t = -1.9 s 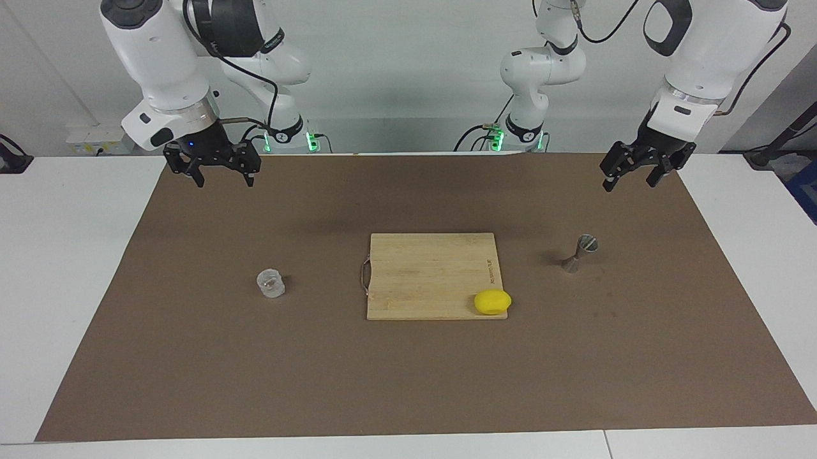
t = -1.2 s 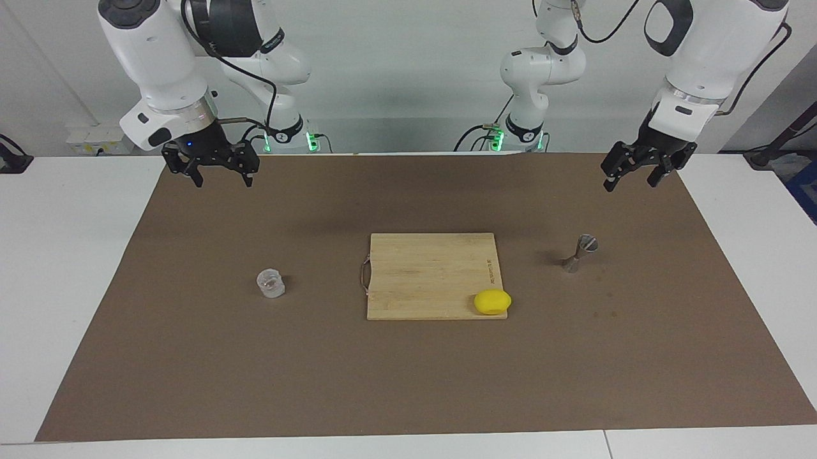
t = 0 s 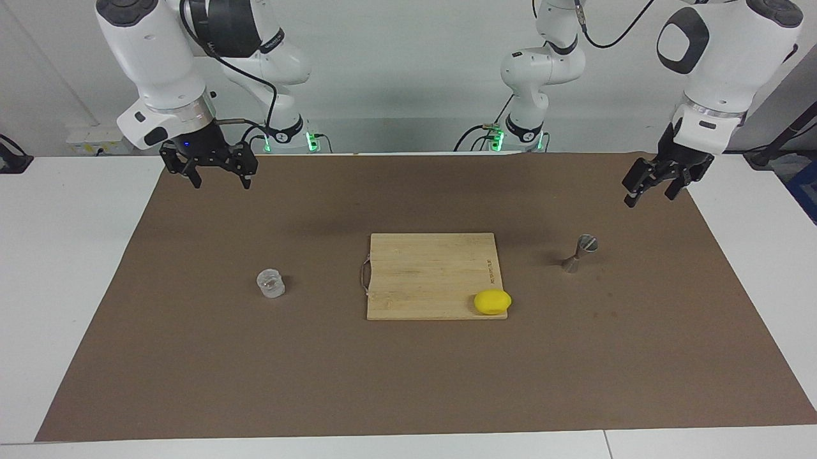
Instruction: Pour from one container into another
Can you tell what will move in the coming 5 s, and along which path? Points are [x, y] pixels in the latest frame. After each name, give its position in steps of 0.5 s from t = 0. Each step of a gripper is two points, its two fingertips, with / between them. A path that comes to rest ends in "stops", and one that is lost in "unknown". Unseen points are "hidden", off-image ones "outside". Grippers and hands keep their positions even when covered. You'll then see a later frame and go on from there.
robot's left gripper: [632, 203]/[670, 196] [639, 221]/[673, 212] [647, 234]/[675, 224] [649, 236]/[671, 225] [648, 238]/[664, 227] [646, 243]/[653, 229] [657, 249]/[648, 232] [655, 252]/[642, 233] [645, 252]/[634, 232] [616, 254]/[609, 233] [611, 249]/[603, 229]

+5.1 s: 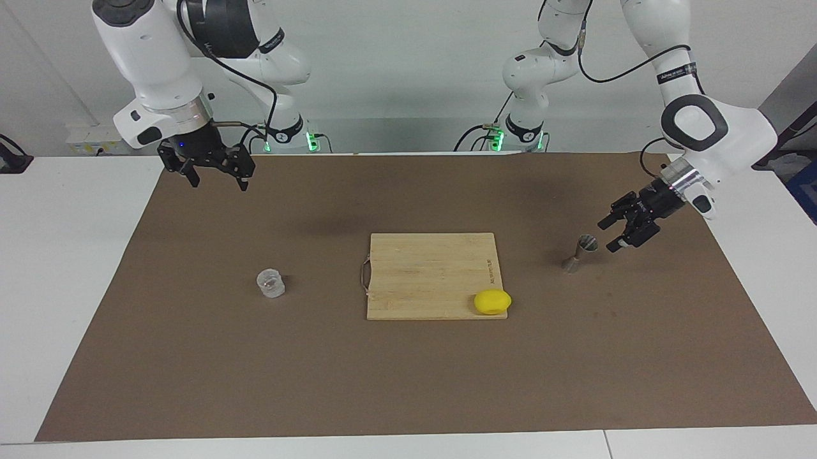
robot's left gripper: [612, 249]/[602, 228] [618, 247]/[605, 228] [621, 238]/[609, 227] [620, 241]/[611, 239] [623, 231]/[618, 240] [613, 226]/[610, 239] [601, 222]/[600, 236] [596, 217]/[601, 242] [599, 224]/[609, 256] [597, 221]/[606, 256] [596, 213]/[607, 248]

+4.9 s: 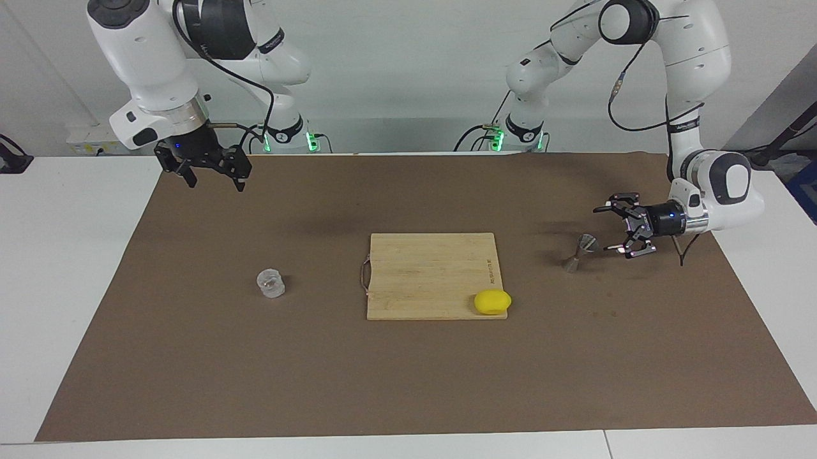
metal jigger: [580, 252] [580, 252] [580, 252] [580, 252] [580, 252] [580, 252] [579, 252] [578, 252] [575, 252] [558, 249] [519, 245]
robot's left gripper: [596, 213]/[606, 248] [592, 224]/[606, 255] [585, 227]/[601, 257] [580, 227]/[595, 257] [577, 228]/[592, 258] [575, 228]/[589, 257] [575, 232]/[586, 255] [575, 236]/[583, 252] [574, 235]/[581, 252] [562, 231]/[568, 248] [518, 227]/[524, 244]

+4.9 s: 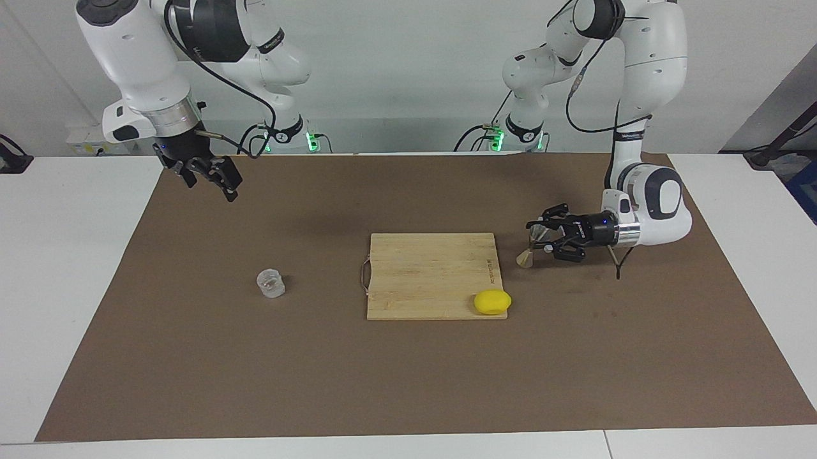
metal jigger: [531, 246] [486, 241] [453, 246] [426, 252] [421, 257] stops
small clear cup: [271, 283] [271, 283] [271, 283] [271, 283] [271, 283] [271, 283] [271, 283] [271, 283] [268, 280] [269, 273] [283, 263]
robot's left gripper: [530, 228]/[536, 246] [479, 223]/[484, 241] [433, 231]/[440, 249] [415, 236]/[423, 252] [411, 242]/[419, 257] [410, 242]/[418, 257] [417, 239]/[433, 267] [429, 242]/[447, 271] [453, 241]/[471, 268] [496, 231]/[512, 256] [546, 219]/[559, 242]
robot's right gripper: [193, 185]/[231, 197] [209, 192]/[230, 216] [229, 214]/[232, 246] [233, 237]/[230, 271] [241, 262]/[238, 294] [251, 271]/[248, 303] [264, 271]/[262, 301] [273, 271]/[272, 300] [272, 277]/[271, 294] [267, 275]/[266, 291] [287, 260]/[285, 278]

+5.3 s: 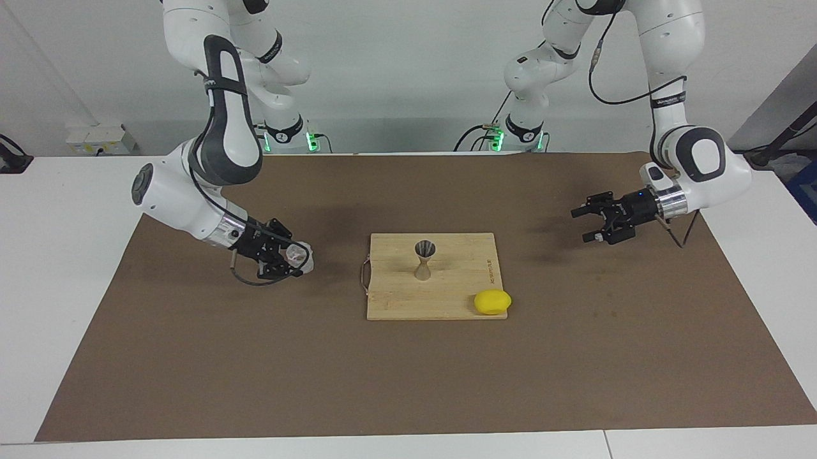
small clear cup: [299, 258] [333, 250] [367, 244] [386, 245] [398, 248] [403, 250] stops
robot's left gripper: [574, 216]/[585, 238] [610, 206]/[618, 229] [629, 184]/[642, 213] [622, 171]/[646, 202] [602, 175]/[635, 201] [584, 176]/[621, 196] [574, 179]/[613, 191] [572, 180]/[612, 189] [584, 181]/[623, 188] [586, 183]/[625, 188] [591, 190]/[631, 195]
robot's right gripper: [302, 256]/[301, 274] [335, 248]/[335, 266] [361, 244]/[362, 262] [379, 247]/[379, 265] [391, 250]/[392, 267] [394, 250]/[396, 267] stops

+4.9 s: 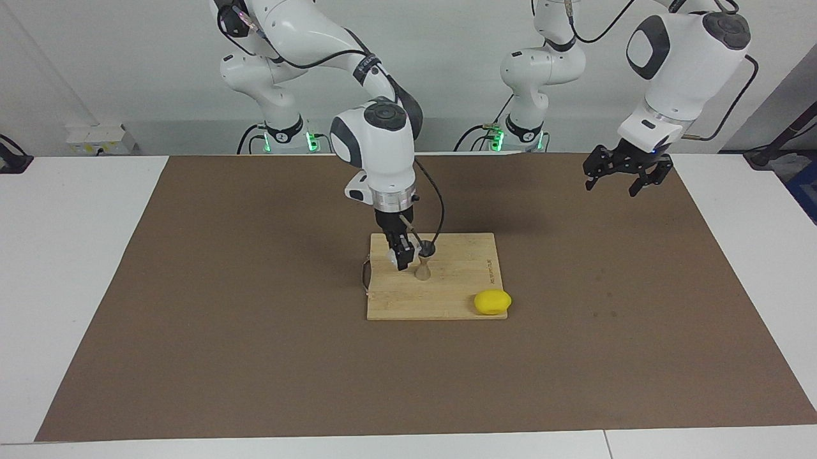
robot's left gripper: [591, 188]/[631, 193] [592, 201]/[631, 205] [592, 205]/[631, 209] [594, 206]/[634, 209] [594, 206]/[634, 209] [595, 206]/[634, 209] [599, 201]/[638, 201] [607, 180]/[647, 179] [611, 166]/[651, 165] stops

